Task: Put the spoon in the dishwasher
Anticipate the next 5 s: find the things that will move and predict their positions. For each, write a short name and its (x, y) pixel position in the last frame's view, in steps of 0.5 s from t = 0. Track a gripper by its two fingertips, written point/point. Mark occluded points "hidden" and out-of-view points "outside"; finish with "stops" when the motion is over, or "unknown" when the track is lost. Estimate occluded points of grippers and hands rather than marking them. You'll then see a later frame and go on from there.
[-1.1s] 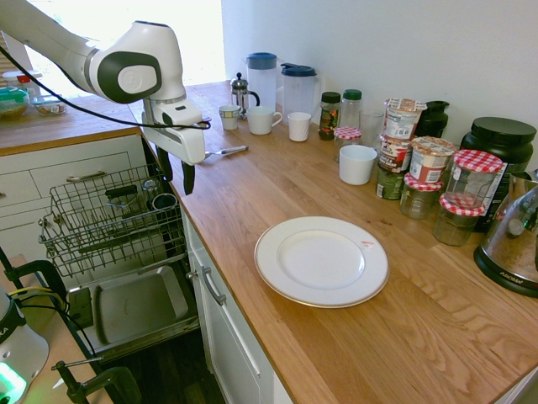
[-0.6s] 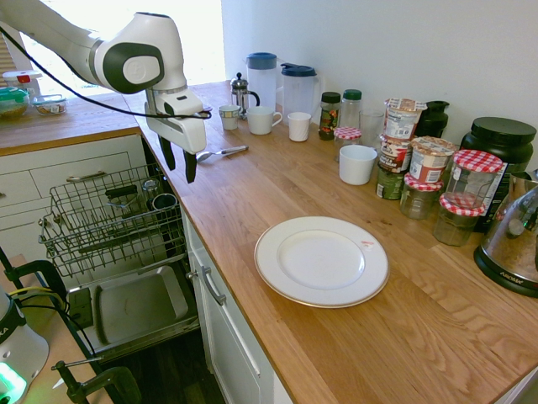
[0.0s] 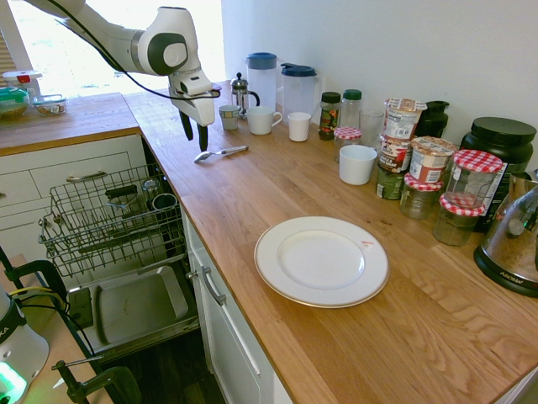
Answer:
metal spoon: (221, 153) (221, 153) (221, 153) (221, 153) (221, 153) (221, 153) (218, 151) (206, 145) (160, 148) (120, 168) (106, 187)
gripper: (203, 151)/(190, 141) (214, 148)/(204, 140) (222, 156)/(213, 148) (224, 158)/(215, 149) (223, 160)/(215, 152) (222, 159)/(217, 153) (220, 156)/(218, 154) (207, 148)/(207, 148) (159, 150)/(159, 149) (113, 167)/(113, 167) (107, 185)/(107, 185)

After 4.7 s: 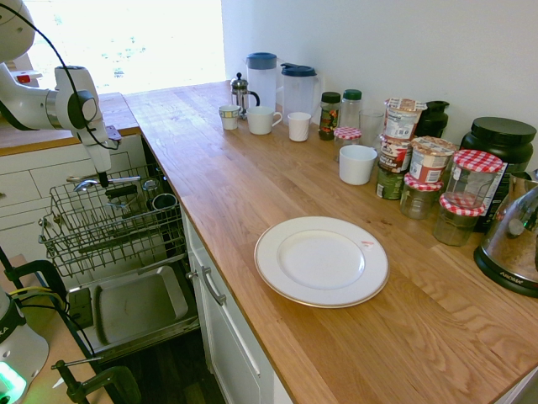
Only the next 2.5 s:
metal spoon: (106, 182) (107, 192) (111, 217) (113, 231) (117, 238) (119, 244)
gripper: (105, 182)/(105, 181) (105, 194)/(105, 194) (109, 222)/(109, 221) (112, 232)/(112, 231) (114, 232)/(114, 231) (115, 226)/(113, 221)

